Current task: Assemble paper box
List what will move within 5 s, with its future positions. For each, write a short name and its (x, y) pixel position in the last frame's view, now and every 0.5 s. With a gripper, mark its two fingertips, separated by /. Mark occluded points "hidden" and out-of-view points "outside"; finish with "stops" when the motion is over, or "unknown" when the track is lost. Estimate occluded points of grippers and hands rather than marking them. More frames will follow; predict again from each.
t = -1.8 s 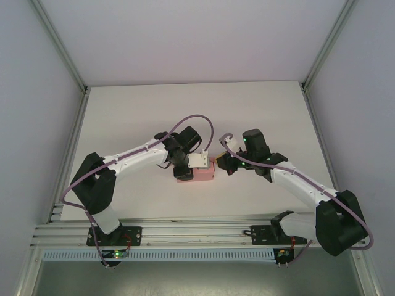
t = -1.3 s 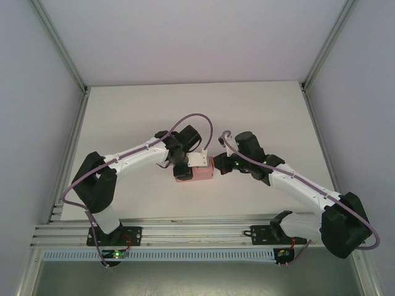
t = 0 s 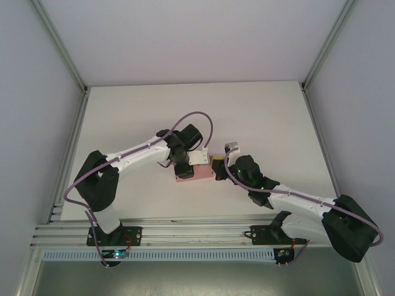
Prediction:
pink paper box: (194, 169) (194, 168) (194, 168) (194, 168) (193, 168) (192, 170) (191, 172) (189, 172) (189, 171) stops
robot's left gripper: (190, 164)/(191, 173) (190, 164)/(191, 173) (190, 163)/(192, 172) (190, 163)/(192, 172) (192, 160)/(196, 175) (193, 146)/(201, 167) (172, 142)/(188, 157) (164, 158)/(176, 164) (165, 161)/(173, 165) (167, 162)/(171, 163) (169, 163)/(169, 163)
robot's right gripper: (211, 160)/(211, 160) (210, 159)/(210, 158) (212, 160)/(212, 160) (210, 159)/(210, 159) (211, 163)/(211, 163) (212, 163)/(212, 163) (211, 164)/(211, 164) (208, 165)/(208, 165) (209, 165)/(209, 165) (208, 166)/(208, 166) (206, 167)/(206, 167)

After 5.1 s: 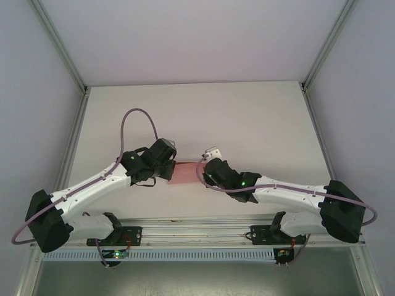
robot's left gripper: (169, 164)/(169, 164) (169, 168)/(169, 168) (169, 168)/(169, 168) (167, 170)/(167, 170) (169, 172)/(169, 172) (171, 170)/(171, 170) (172, 169)/(172, 169) (172, 169)/(172, 169) (171, 170)/(173, 171) (163, 173)/(176, 177) (158, 174)/(180, 179)
robot's right gripper: (206, 167)/(206, 167) (204, 169)/(204, 169) (205, 168)/(205, 168) (203, 169)/(203, 169) (204, 169)/(204, 169) (205, 171)/(207, 170) (200, 167)/(215, 162) (203, 161)/(216, 160) (203, 164)/(210, 164) (204, 164)/(208, 165) (203, 165)/(207, 166)

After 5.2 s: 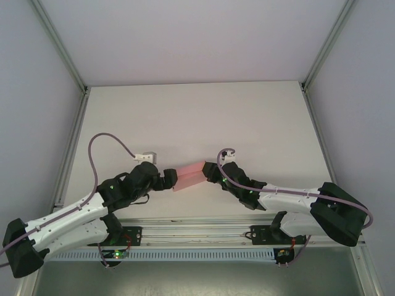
pink paper box: (188, 176) (188, 176) (187, 175) (186, 175) (186, 175) (186, 175) (186, 175) (186, 175) (186, 172) (186, 171) (200, 128)
robot's left gripper: (154, 174)/(174, 171) (162, 176)/(174, 171) (168, 176)/(174, 173) (169, 174)/(169, 174) (162, 175)/(172, 172) (150, 165)/(170, 162) (112, 161)/(137, 153) (114, 162)/(139, 156) (118, 161)/(143, 156) (123, 160)/(147, 156) (126, 159)/(150, 156)
robot's right gripper: (204, 165)/(207, 166) (204, 165)/(206, 166) (203, 165)/(205, 166) (202, 166)/(203, 166) (201, 167)/(204, 166) (198, 160)/(212, 157) (192, 180)/(191, 155) (189, 184)/(180, 163) (189, 181)/(183, 165) (189, 170)/(187, 161) (200, 136)/(201, 128)

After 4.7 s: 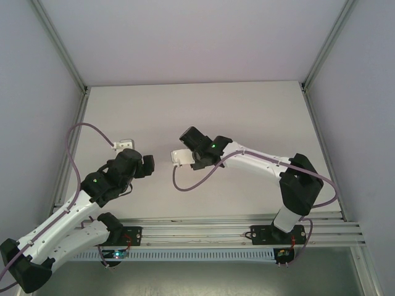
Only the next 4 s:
pink paper box: hidden (200, 128) (200, 141) stops
robot's left gripper: (124, 159)/(148, 156) (127, 158)/(150, 156) (130, 158)/(153, 156) (131, 158)/(154, 156) (132, 158)/(154, 156) (121, 153)/(144, 148) (108, 142)/(131, 136) (115, 142)/(137, 140) (111, 136)/(133, 132)
robot's right gripper: (193, 159)/(191, 150) (199, 130)/(200, 122) (201, 147)/(200, 132) (202, 159)/(201, 139) (201, 154)/(207, 131) (246, 124)/(270, 120) (259, 134)/(282, 134) (254, 138)/(275, 135) (255, 132)/(276, 131)

